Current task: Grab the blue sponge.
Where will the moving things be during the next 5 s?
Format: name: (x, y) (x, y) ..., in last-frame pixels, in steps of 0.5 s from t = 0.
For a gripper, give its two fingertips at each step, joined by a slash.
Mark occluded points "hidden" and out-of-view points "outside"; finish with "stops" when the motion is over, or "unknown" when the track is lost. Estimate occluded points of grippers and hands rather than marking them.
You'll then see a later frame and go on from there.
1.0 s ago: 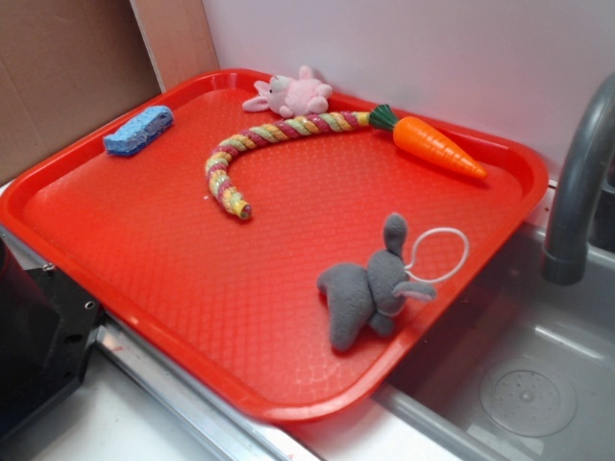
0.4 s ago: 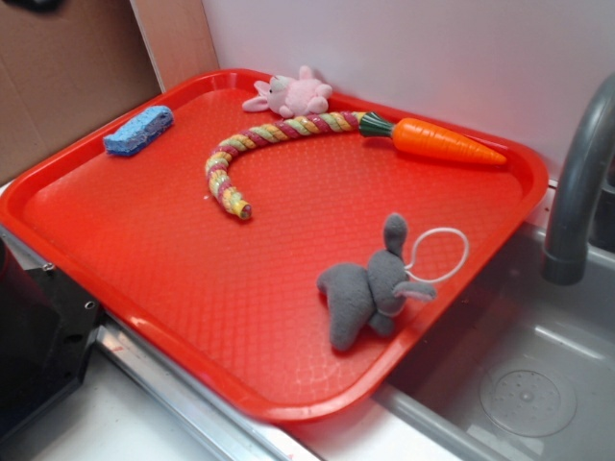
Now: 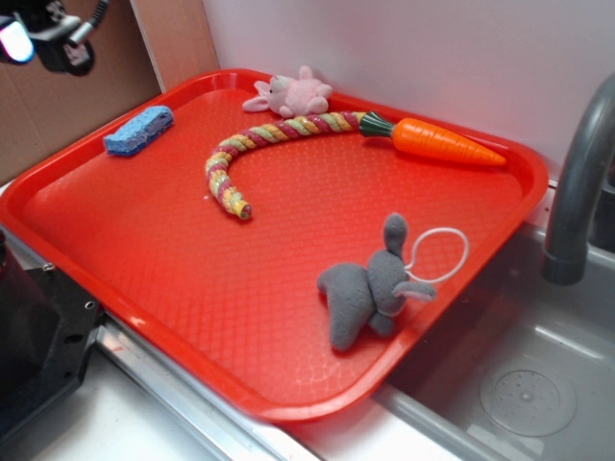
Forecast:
blue sponge: (138, 131) (138, 131) (138, 131) (133, 133) (125, 137) (137, 140) (144, 138) (150, 134) (160, 135) (161, 111) (161, 70)
robot's right gripper: (39, 66)/(87, 76) (90, 95)/(134, 109) (115, 111)/(153, 131) (119, 123)/(158, 140) (121, 135)/(170, 147) (129, 123)/(182, 138) (117, 130)/(169, 142) (149, 128)/(174, 153) (180, 136)/(184, 170) (178, 145)/(183, 165) (170, 122)/(183, 139)

